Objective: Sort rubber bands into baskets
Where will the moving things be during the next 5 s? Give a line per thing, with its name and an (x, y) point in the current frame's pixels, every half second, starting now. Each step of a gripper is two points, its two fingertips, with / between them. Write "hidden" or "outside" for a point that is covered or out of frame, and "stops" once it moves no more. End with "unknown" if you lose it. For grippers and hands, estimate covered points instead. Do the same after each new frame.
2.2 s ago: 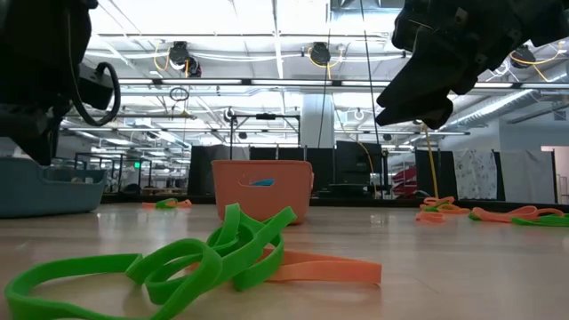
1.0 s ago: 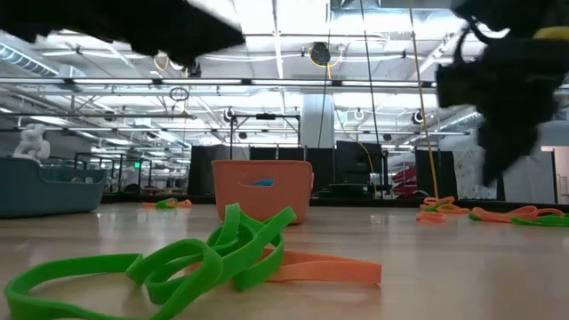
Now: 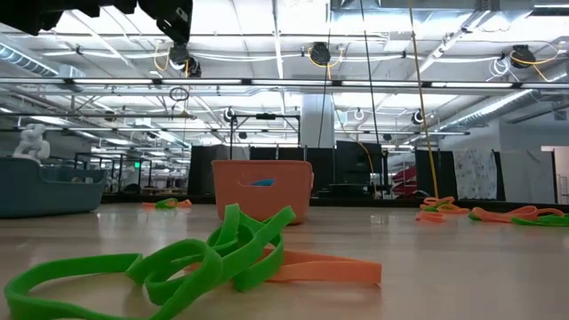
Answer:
orange rubber band: hidden hidden hidden hidden (512, 101) (420, 70) (361, 51) (353, 49) (344, 47) (297, 58) (226, 83)
robot's left gripper: outside outside outside outside outside (333, 23)/(331, 5) (333, 34)/(332, 17) (333, 38)/(333, 22) (333, 38)/(333, 36) (320, 37)/(320, 37) (232, 78)/(232, 77)
robot's right gripper: outside outside outside outside (470, 58)/(470, 58) (386, 24)/(386, 24) (376, 23)/(376, 23) (359, 20)/(359, 20) (358, 22)/(358, 22) (357, 29)/(350, 46) (361, 45)/(349, 72)

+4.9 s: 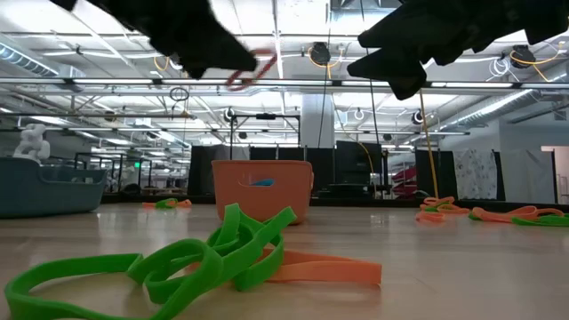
orange rubber band: (252, 69) (124, 136) hidden hidden hidden hidden hidden hidden hidden hidden hidden
orange rubber band: (449, 209) (449, 209) (449, 209) (449, 209) (449, 209) (449, 209) (449, 209) (449, 209) (447, 207) (442, 203) (417, 182)
robot's left gripper: (255, 67)/(255, 67) (120, 135)/(120, 135) (62, 154)/(62, 154) (50, 162)/(50, 163) (51, 161)/(52, 163) (163, 122)/(165, 121) (208, 75)/(209, 71) (209, 88)/(211, 86) (210, 88)/(212, 86) (211, 87)/(212, 85) (214, 83)/(216, 79)
robot's right gripper: (360, 46)/(349, 71) (362, 48)/(351, 75) (362, 48)/(351, 76) (362, 49)/(352, 77) (356, 52)/(349, 80) (375, 112)/(385, 123) (424, 179)/(441, 177) (436, 207)/(454, 203) (440, 215)/(447, 213) (444, 206)/(444, 206) (420, 166)/(420, 166)

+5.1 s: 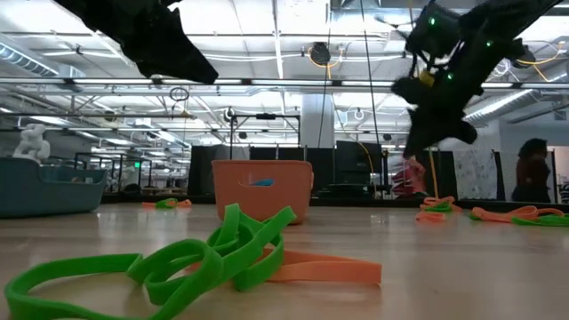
orange rubber band: (411, 177) (357, 87) (345, 67) (335, 54) (337, 48) (338, 46) (326, 53) (262, 78) (142, 116) (68, 144) (75, 163)
robot's left gripper: (216, 80)/(218, 77) (273, 54)/(273, 51) (302, 58)/(300, 54) (308, 42)/(307, 27) (333, 35)/(333, 15) (332, 45)/(332, 32) (331, 46)/(331, 45) (283, 98)/(282, 98) (143, 115)/(143, 115) (74, 143)/(74, 143) (60, 151)/(61, 153)
robot's right gripper: (406, 159)/(406, 159) (350, 54)/(350, 54) (348, 26)/(348, 26) (340, 15)/(340, 15) (340, 5)/(340, 5) (341, 4)/(341, 4) (336, 11)/(336, 12) (352, 41)/(344, 65) (357, 53)/(348, 80) stops

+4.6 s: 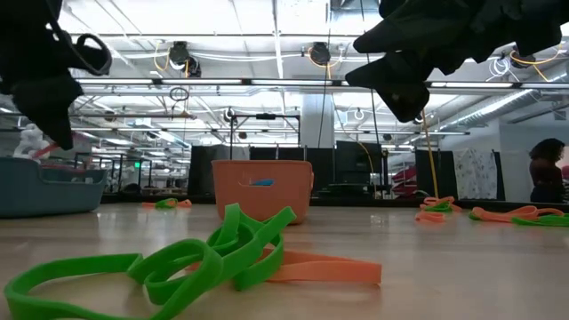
orange rubber band: (64, 146) (78, 167) hidden hidden hidden hidden hidden hidden hidden hidden hidden
robot's left gripper: (67, 147)/(67, 147) (60, 151)/(62, 153) (63, 149)/(66, 155) (133, 124)/(134, 127) (196, 68)/(193, 65) (206, 77)/(202, 72) (234, 47)/(224, 36) (236, 54)/(225, 42) stops
robot's right gripper: (356, 51)/(348, 80) (357, 52)/(349, 80) (357, 52)/(349, 80) (359, 79)/(352, 97) (385, 145)/(391, 150) (434, 142)/(433, 157) (511, 150)/(503, 167) (549, 50)/(522, 93) outside outside/(395, 55) (385, 193)/(330, 196)

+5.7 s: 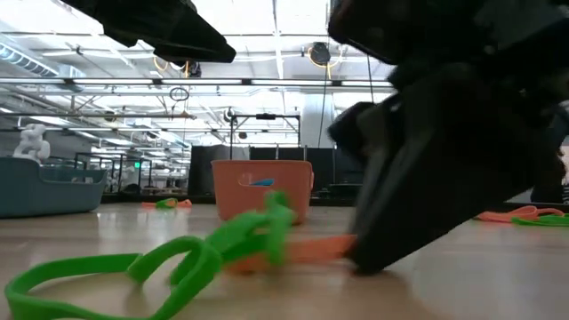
orange rubber band: (297, 252) (296, 141) (295, 29) (293, 35) (290, 41) (288, 47) (287, 53) (248, 79) (141, 131) (68, 156) hidden
green rubber band: (235, 239) (241, 238) (247, 236) stops
robot's left gripper: (235, 56)/(224, 46) (233, 60)/(222, 50) (243, 27)/(224, 13) (278, 51)/(263, 46) (271, 42)/(249, 34) (268, 51)/(245, 45) (269, 57)/(268, 57) (253, 88)/(253, 88) (127, 132)/(127, 132) (69, 156)/(70, 157) (65, 155)/(69, 159)
robot's right gripper: (362, 265)/(359, 264) (325, 56)/(325, 56) (301, 19)/(301, 19) (301, 19)/(301, 19) (290, 28)/(290, 28) (292, 34)/(292, 34) (292, 34)/(292, 34) (304, 47)/(296, 59) (318, 62)/(308, 76) stops

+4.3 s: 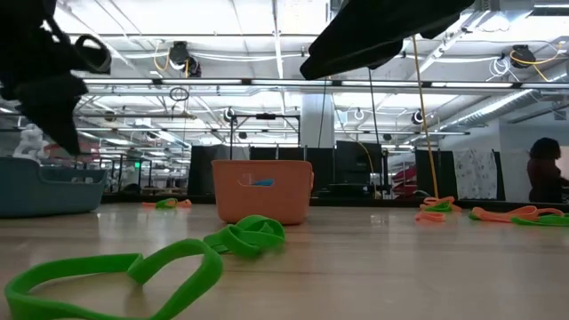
orange rubber band: (442, 203) (442, 203) (442, 203) (442, 203) (442, 203) (442, 203) (443, 202) (439, 195) (414, 176) (353, 112) (312, 66)
robot's left gripper: (74, 152)/(74, 153) (68, 155)/(70, 158) (83, 141)/(86, 145) (195, 85)/(193, 84) (219, 109)/(217, 111) (236, 108)/(230, 108) (237, 109)/(232, 107) (233, 112)/(227, 109) (247, 77)/(241, 73) (253, 56)/(247, 49) (265, 44)/(258, 36)
robot's right gripper: (318, 60)/(308, 75) (318, 60)/(308, 76) (317, 54)/(308, 71) (355, 83)/(359, 90) (397, 144)/(406, 144) (412, 186)/(424, 184) (432, 211)/(441, 206) (429, 191)/(429, 190) (409, 162)/(409, 162) (340, 96)/(340, 96) (295, 27)/(295, 27)

